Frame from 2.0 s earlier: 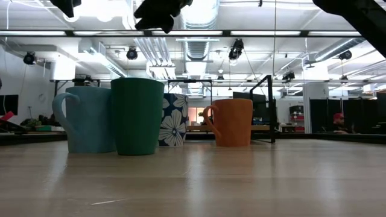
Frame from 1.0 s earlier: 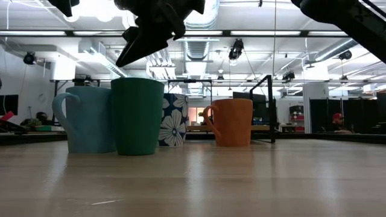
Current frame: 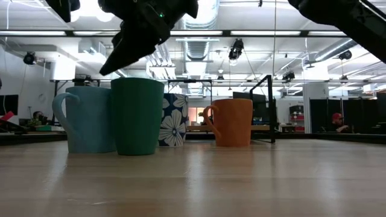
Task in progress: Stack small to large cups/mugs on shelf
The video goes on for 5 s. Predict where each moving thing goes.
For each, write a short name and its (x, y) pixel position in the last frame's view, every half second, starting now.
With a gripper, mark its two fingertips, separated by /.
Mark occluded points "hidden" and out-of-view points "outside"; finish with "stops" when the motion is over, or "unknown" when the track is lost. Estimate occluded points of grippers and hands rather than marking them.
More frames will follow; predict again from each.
robot's left gripper: (68, 22)/(59, 10) (61, 21)/(51, 8) (76, 9)/outside (88, 14)/(78, 1) outside outside outside (285, 35)/(284, 30) (275, 52)/(275, 52) (250, 52)/(250, 52) outside
robot's right gripper: (105, 69)/(101, 73) (98, 64)/(96, 67) outside outside outside outside outside outside outside outside outside

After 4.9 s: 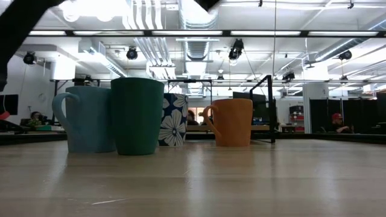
green cup: (138, 116) (138, 116) (138, 116) (138, 116) (138, 116) (138, 116) (138, 116) (138, 116) (138, 116) (142, 115) (168, 113)
robot's left gripper: (204, 8)/(204, 8) outside outside outside outside outside outside outside outside stops
robot's right gripper: outside outside outside outside/(148, 8) (145, 47)/(147, 55) (145, 45)/(142, 50) (137, 28)/(128, 33) (116, 57)/(110, 59) (96, 51)/(99, 56) (93, 45)/(95, 54) (103, 88)/(104, 94)

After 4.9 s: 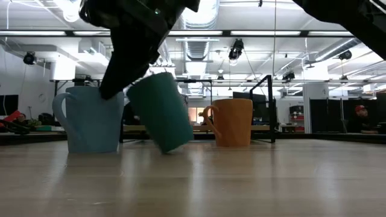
green cup: (160, 112) (197, 116) (184, 116) stops
light blue mug: (90, 119) (90, 119) (90, 119) (90, 119) (92, 119) (94, 119) (104, 77) (111, 35) (113, 20) (127, 35) (152, 56)
robot's right gripper: (104, 89)/(105, 95) (99, 74)/(100, 81) (97, 71)/(98, 77) (100, 74)/(102, 79) (95, 72)/(96, 78) (94, 94)/(94, 98) (113, 78)/(113, 78) outside outside (118, 3)/(118, 3) (147, 38)/(147, 38)

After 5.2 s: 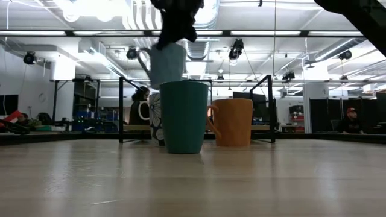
light blue mug: (165, 66) (192, 79) (197, 79) (196, 84) (198, 90) (198, 93) (198, 96) (198, 101) (198, 106) (198, 108) (198, 109)
robot's left gripper: outside (132, 10)/(132, 10) (133, 1)/(133, 1) (133, 5)/(133, 5) (133, 5)/(133, 5) (133, 5)/(133, 5) (133, 7)/(133, 7) stops
robot's right gripper: (159, 48)/(159, 48) (186, 68)/(186, 68) (191, 70)/(191, 70) (190, 72)/(190, 72) (192, 79)/(192, 79) (190, 87)/(190, 87) (190, 87)/(190, 87) (191, 91)/(191, 91) (192, 96)/(192, 96) (191, 96)/(193, 96) (187, 92)/(194, 94)

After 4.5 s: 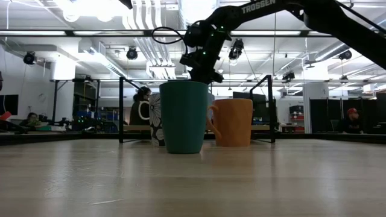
robot's left gripper: (130, 8)/(130, 8) (130, 8)/(130, 8) (130, 10)/(131, 10) (127, 23)/(127, 22) (118, 57)/(115, 49) (134, 62)/(122, 55) (132, 62)/(120, 54) (163, 50)/(148, 48) (213, 68)/(200, 69) (217, 83)/(204, 85) (219, 92)/(207, 94)
robot's right gripper: (191, 96)/(193, 96) (187, 92)/(194, 94) (182, 46)/(189, 52) (213, 26)/(213, 35) (220, 23)/(219, 36) (242, 56)/(237, 69) (229, 60)/(226, 70) outside/(212, 8) outside outside outside

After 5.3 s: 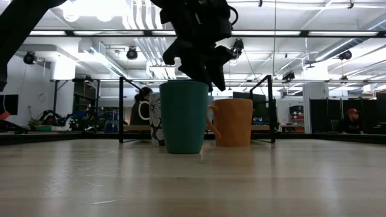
orange mug: (230, 122) (232, 123) (232, 123) (230, 123) (226, 121) (213, 115) (213, 79) (186, 84) (180, 92) (179, 95) (173, 92)
robot's left gripper: (222, 90)/(211, 92) (215, 100)/(215, 100) (222, 98)/(214, 100) (221, 110)/(211, 112) (216, 110)/(214, 110) (200, 99)/(200, 99) (204, 66)/(204, 66) (180, 71)/(180, 71) (176, 80)/(176, 80) (177, 83)/(177, 83) (174, 81)/(174, 81)
robot's right gripper: outside outside outside outside outside outside outside outside outside stops

